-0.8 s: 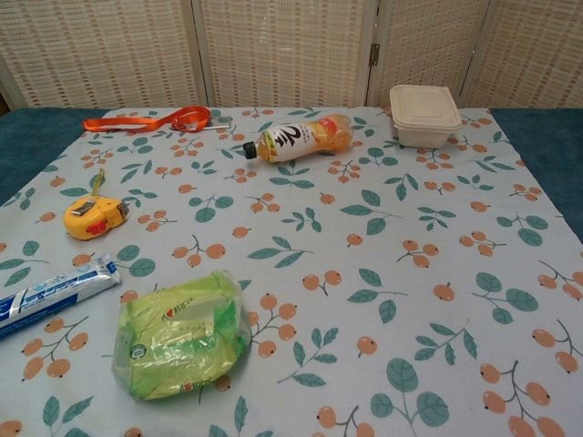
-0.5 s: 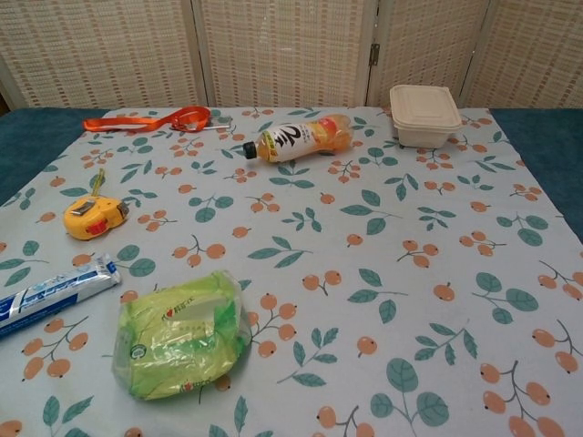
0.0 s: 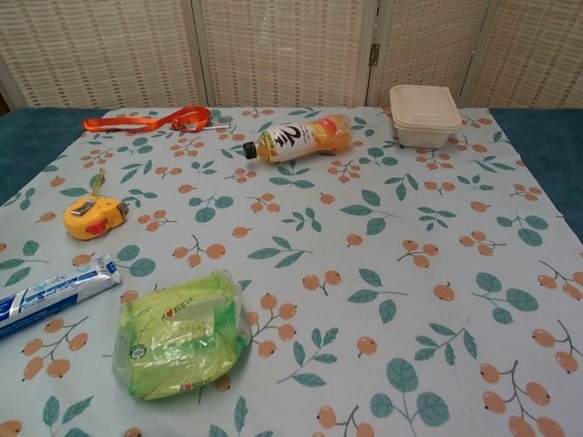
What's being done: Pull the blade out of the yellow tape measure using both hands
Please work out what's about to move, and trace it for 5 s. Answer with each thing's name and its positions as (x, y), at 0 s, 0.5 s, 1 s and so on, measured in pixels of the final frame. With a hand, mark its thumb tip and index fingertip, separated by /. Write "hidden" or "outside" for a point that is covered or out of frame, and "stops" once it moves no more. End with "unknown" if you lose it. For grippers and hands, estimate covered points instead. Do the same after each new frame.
yellow tape measure: (95, 217) (95, 217) (95, 217) (95, 217) (95, 217) (93, 218) (158, 191) (224, 167) (290, 154) (316, 147) (318, 149)
left robot hand: outside (24, 208)/(78, 109) (64, 224)/(112, 153) (72, 237)/(110, 187) (80, 237)/(113, 198) (83, 236)/(108, 198) (147, 214)/(171, 167) (212, 194)/(236, 140) (277, 185)/(302, 124) (303, 180)/(327, 115) (305, 182)/(331, 117)
right robot hand: outside outside outside outside outside outside outside (533, 152)/(497, 95) (418, 151)/(396, 106) (386, 155)/(367, 112) (373, 162)/(357, 119)

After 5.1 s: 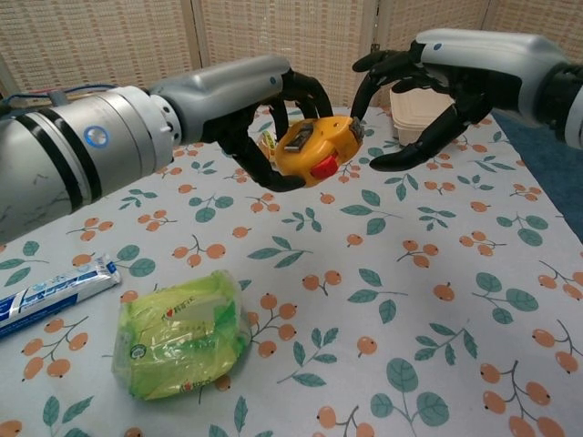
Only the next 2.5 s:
yellow tape measure: (318, 149) (315, 153) (313, 160) (305, 166) (275, 162) (257, 159)
left robot hand: (304, 182)/(331, 117) (302, 185)/(328, 121) (299, 191)/(326, 128) (289, 196)/(317, 137) (250, 194)/(275, 137) (226, 193)/(250, 137)
right robot hand: (371, 164)/(355, 120) (369, 168)/(361, 132) (365, 167)/(371, 142) (370, 152)/(385, 143) (418, 129)/(431, 118) (446, 115)/(458, 104)

